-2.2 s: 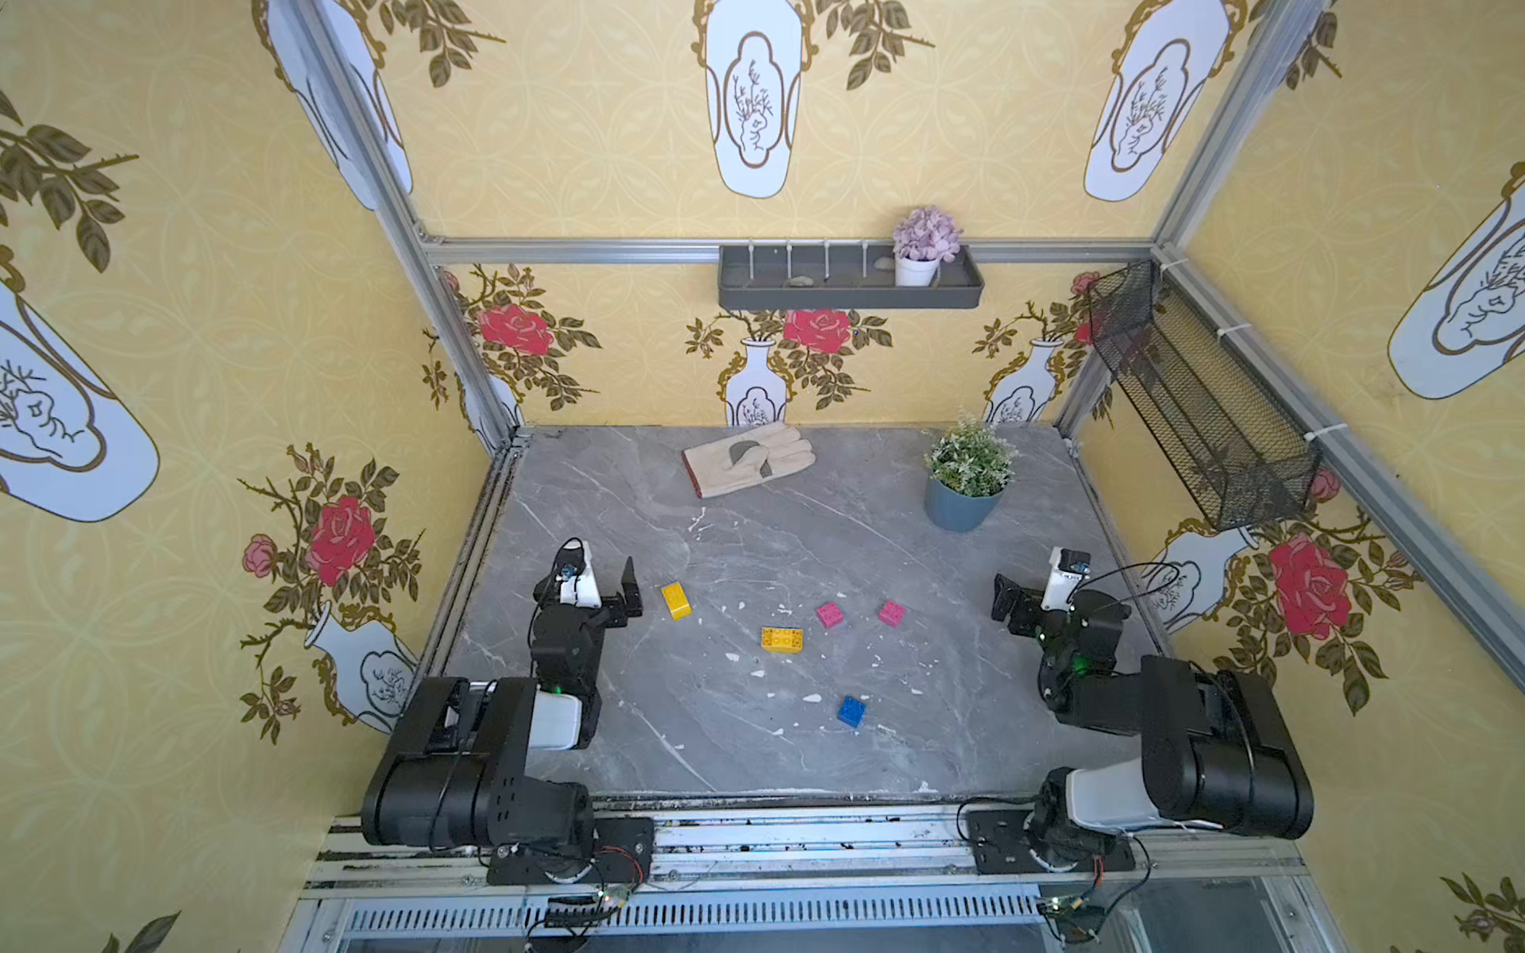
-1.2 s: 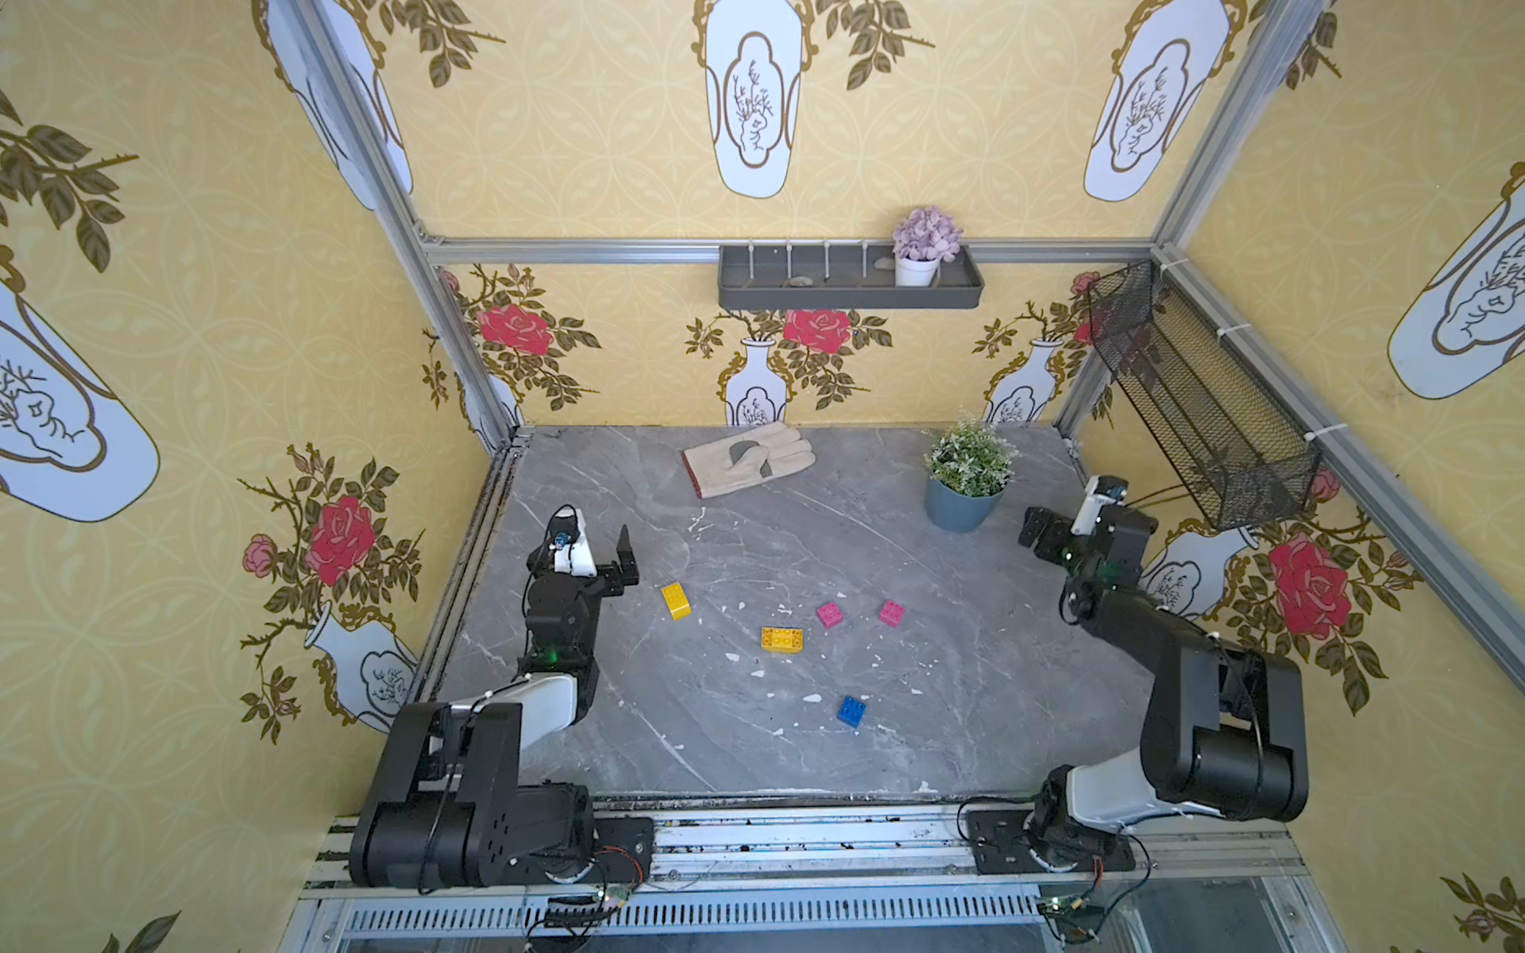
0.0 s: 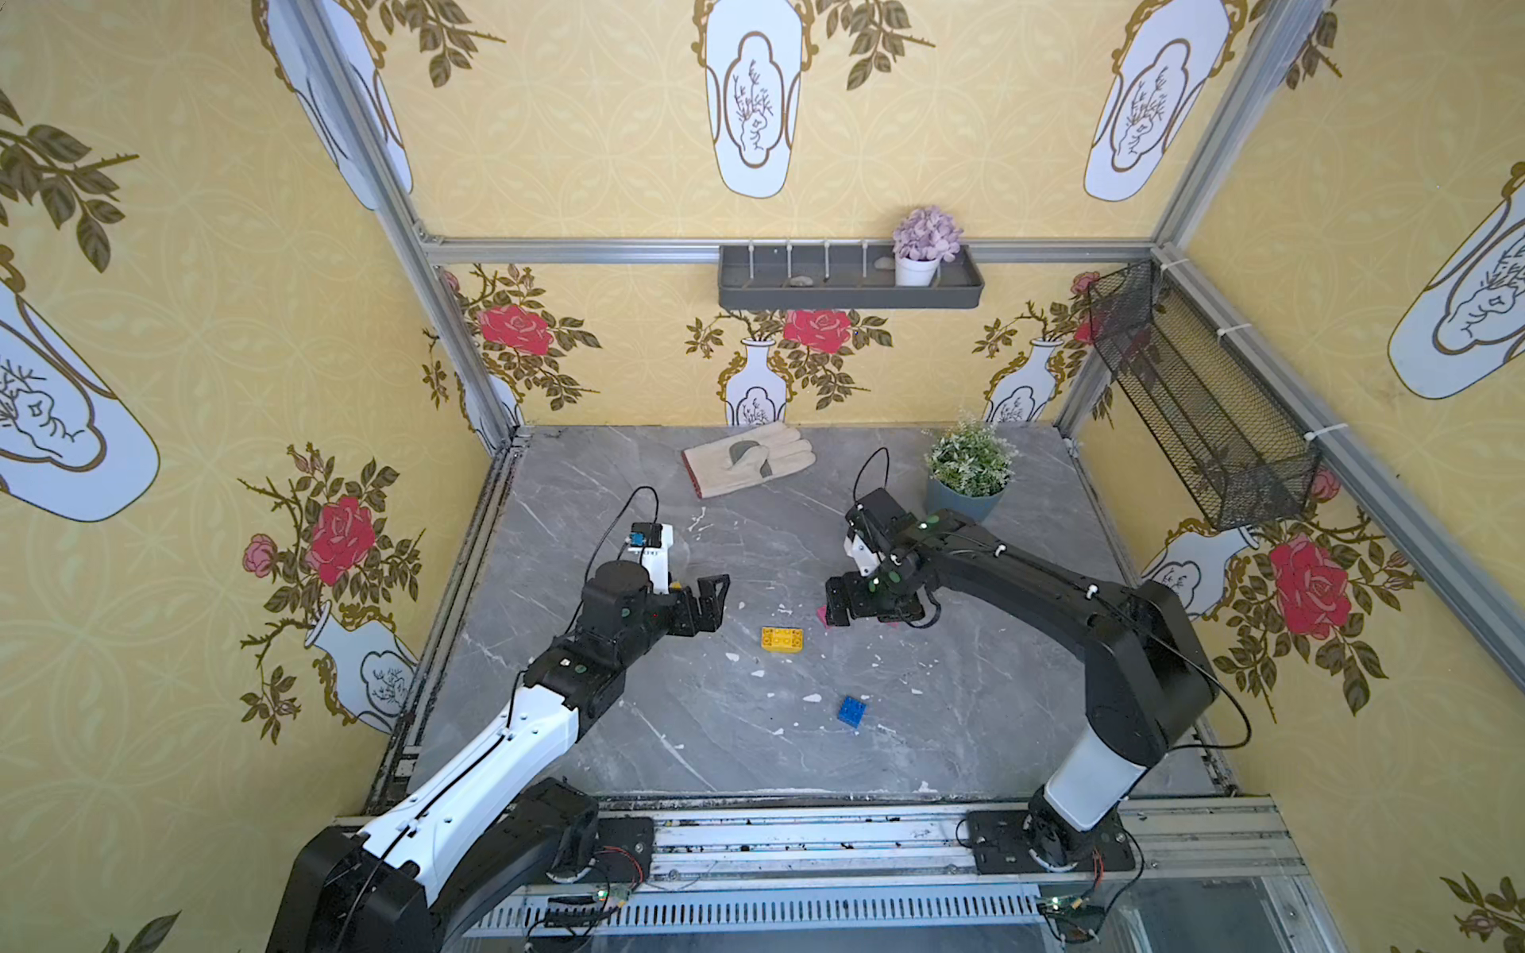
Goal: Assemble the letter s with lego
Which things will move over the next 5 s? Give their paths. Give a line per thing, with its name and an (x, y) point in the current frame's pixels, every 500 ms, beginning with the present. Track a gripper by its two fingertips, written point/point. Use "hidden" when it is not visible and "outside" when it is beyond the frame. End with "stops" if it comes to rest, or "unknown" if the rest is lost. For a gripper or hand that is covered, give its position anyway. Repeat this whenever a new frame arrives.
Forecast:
right gripper: (827, 619)/(851, 610) (810, 610)/(853, 605) (813, 615)/(848, 610) (816, 616)/(848, 611) (819, 618)/(847, 612) (822, 619)/(846, 612) (806, 624)/(816, 609) (795, 630)/(798, 611) stops

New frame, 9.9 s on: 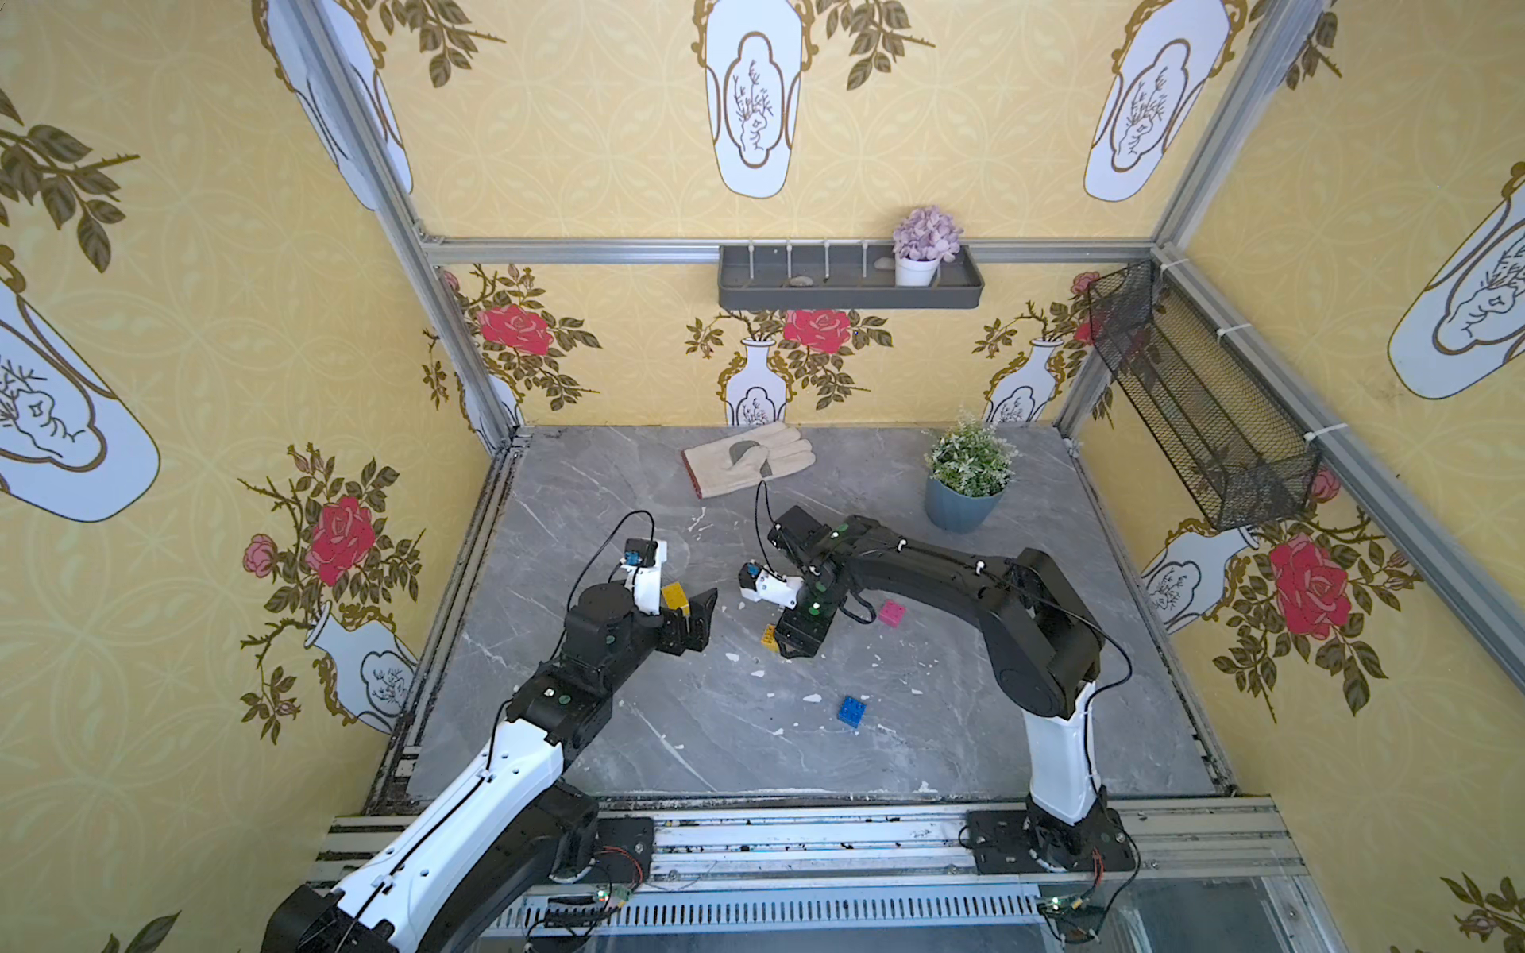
right gripper: (784, 658)/(796, 636) (787, 647)/(798, 628) (786, 644)/(796, 624) (782, 646)/(791, 624) (781, 645)/(792, 623) (794, 618)/(809, 597) (864, 530)/(885, 519) (894, 594)/(934, 606) (875, 599)/(914, 618) stops

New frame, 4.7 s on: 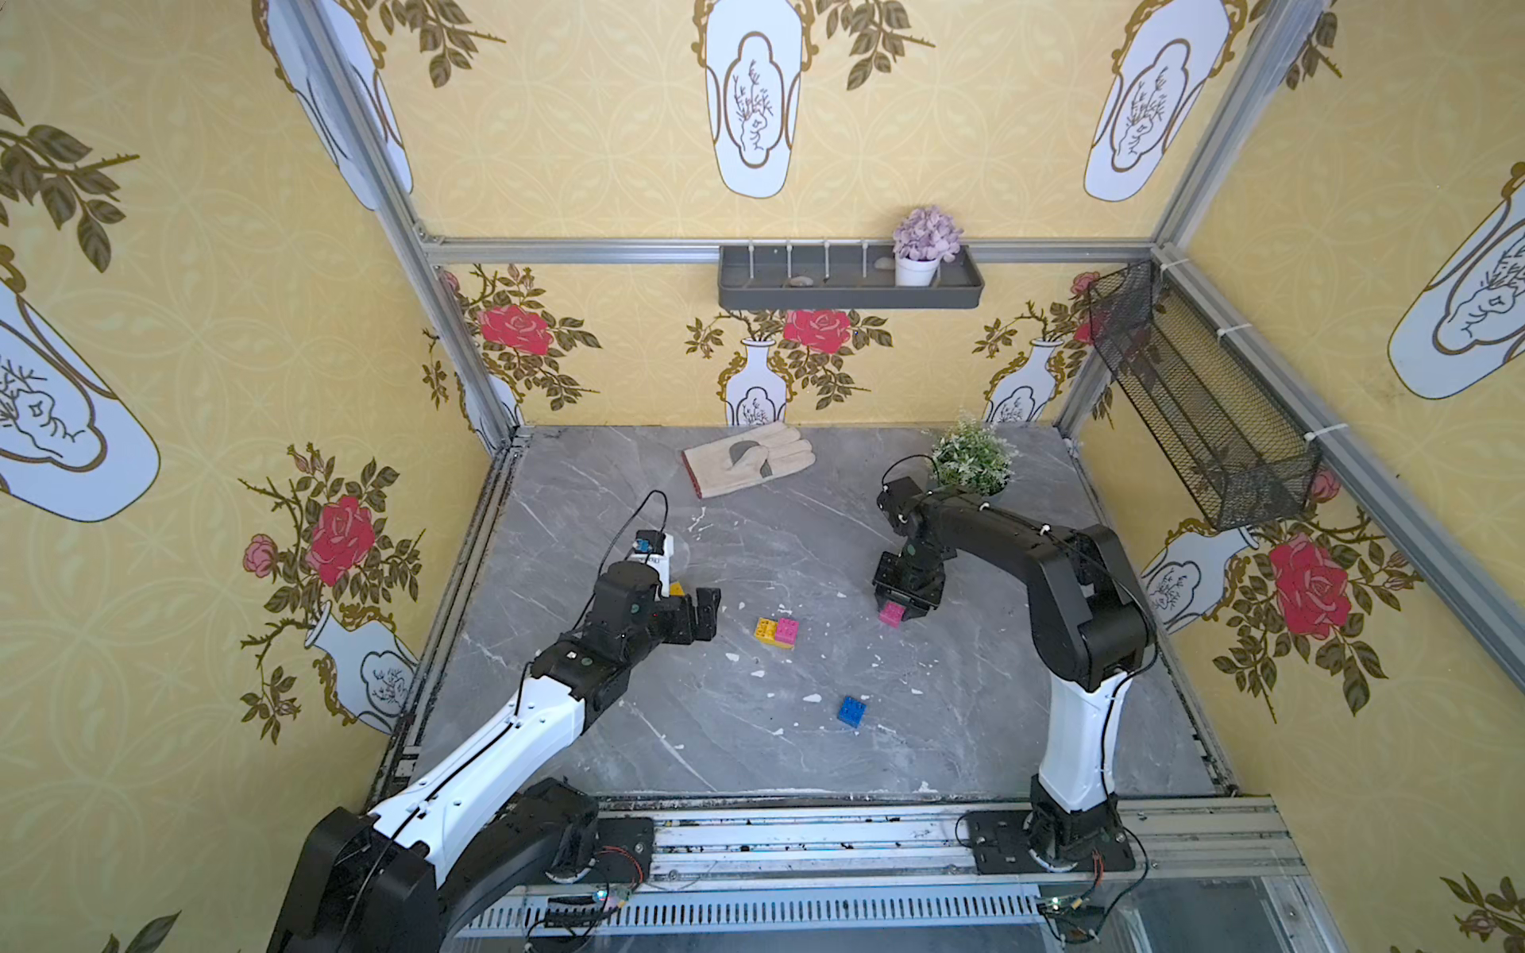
pink lego brick: (891, 612) (889, 615) (843, 669) (851, 687) (857, 698) (860, 696) (863, 695) (864, 694) (863, 690) (854, 673) (845, 656)
right gripper: (877, 605)/(906, 617) (877, 608)/(903, 617) (829, 665)/(858, 672) (837, 680)/(865, 690) (843, 688)/(871, 700) (846, 687)/(875, 697) (849, 686)/(877, 696) (850, 686)/(878, 696) (848, 684)/(878, 693) (838, 671)/(873, 677) (827, 658)/(868, 661)

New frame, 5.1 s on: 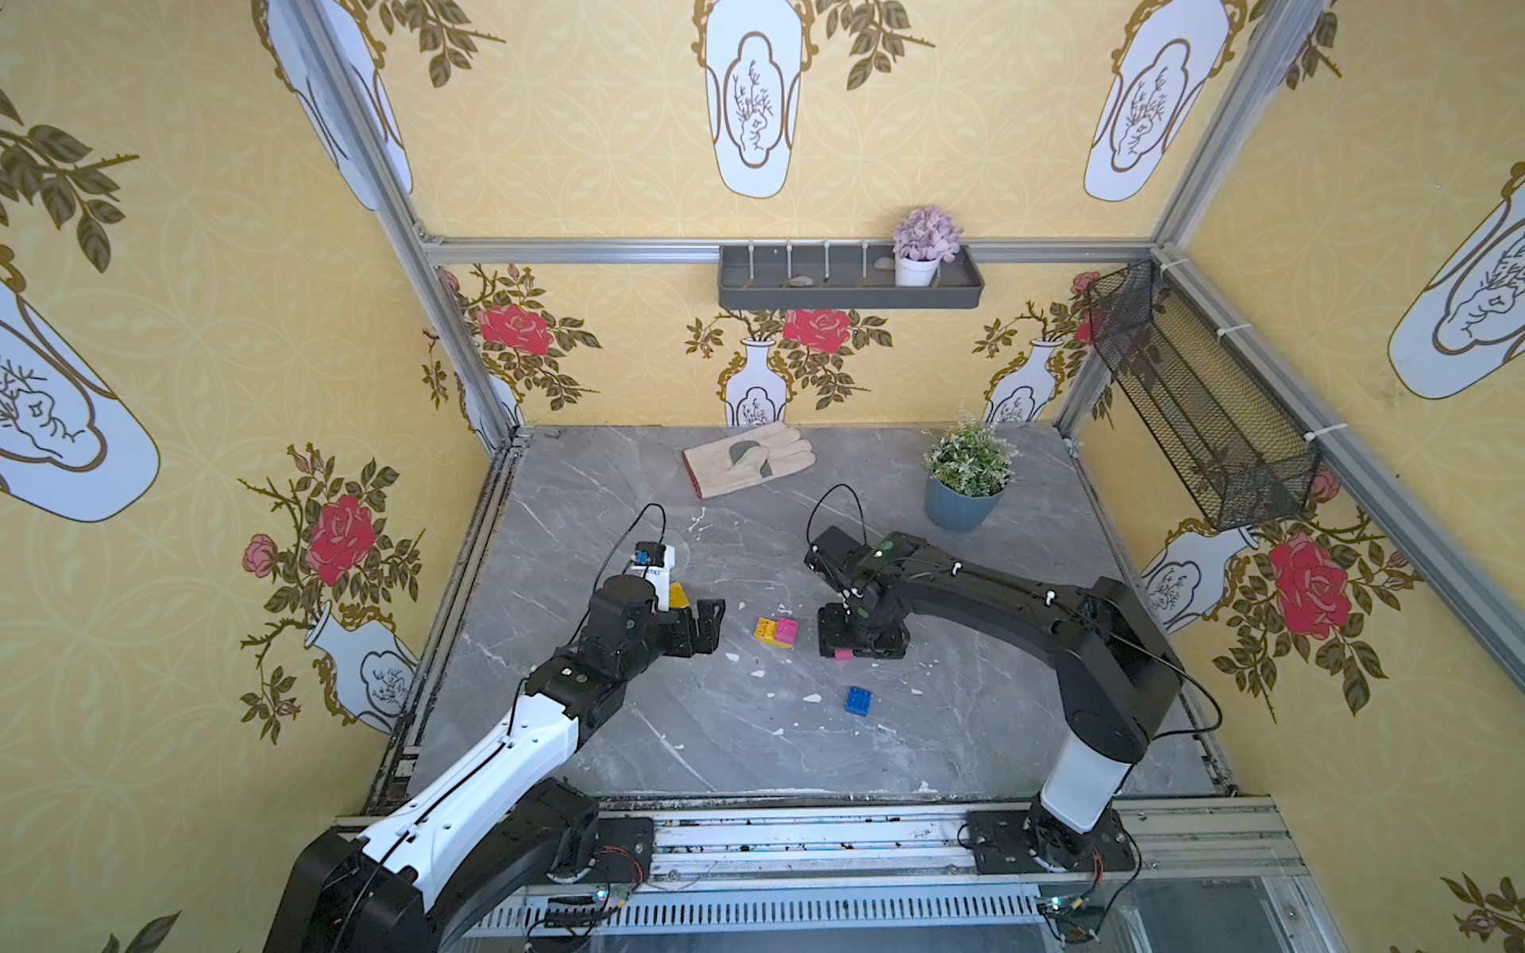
blue lego brick: (858, 700) (858, 700) (858, 700) (858, 700) (856, 643) (854, 605) (849, 619) (844, 628) stops
right gripper: (824, 655)/(867, 658) (828, 675)/(872, 681) (832, 696)/(877, 705) (841, 696)/(874, 703) (841, 640)/(871, 643) (840, 603)/(868, 604) (835, 614)/(864, 615) (829, 623)/(858, 625) stops

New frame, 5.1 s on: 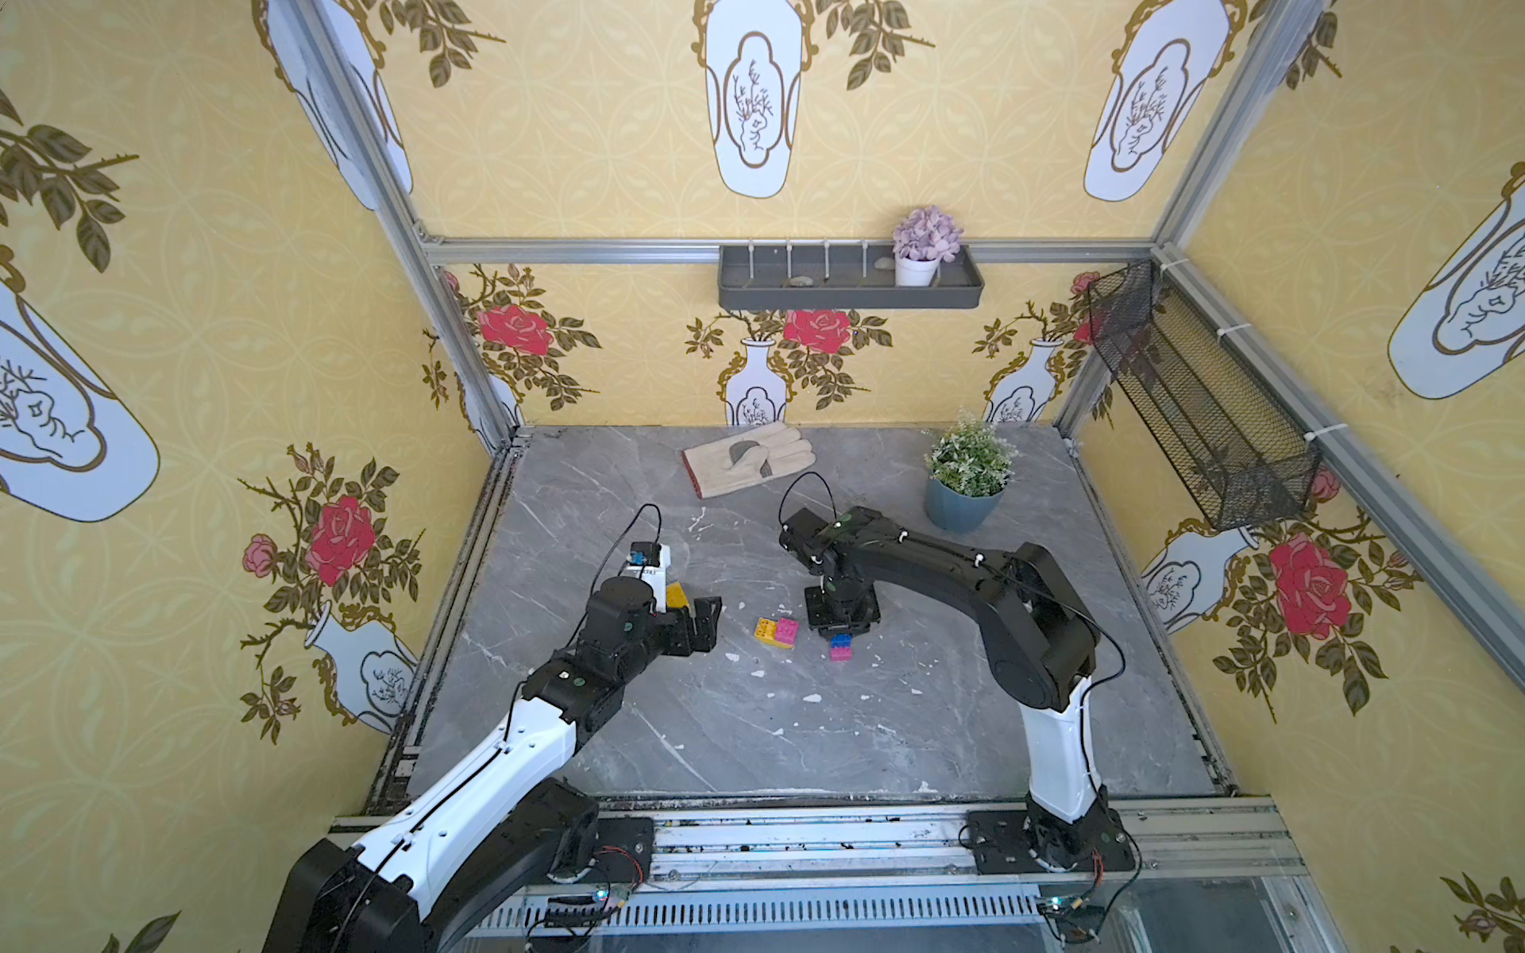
pink lego brick: (839, 648) (839, 650) (837, 649) (842, 652) (842, 649) (841, 650) (848, 653) hidden hidden (808, 594) (813, 596)
blue lego brick: (839, 636) hidden hidden hidden hidden hidden hidden hidden (802, 581) stops
right gripper: (824, 634)/(853, 634) (820, 640)/(849, 638) (818, 641)/(847, 639) (823, 643)/(852, 641) (826, 639)/(855, 637) (825, 640)/(855, 638) (831, 642)/(859, 639) (826, 619)/(849, 611) (802, 603)/(824, 591) stops

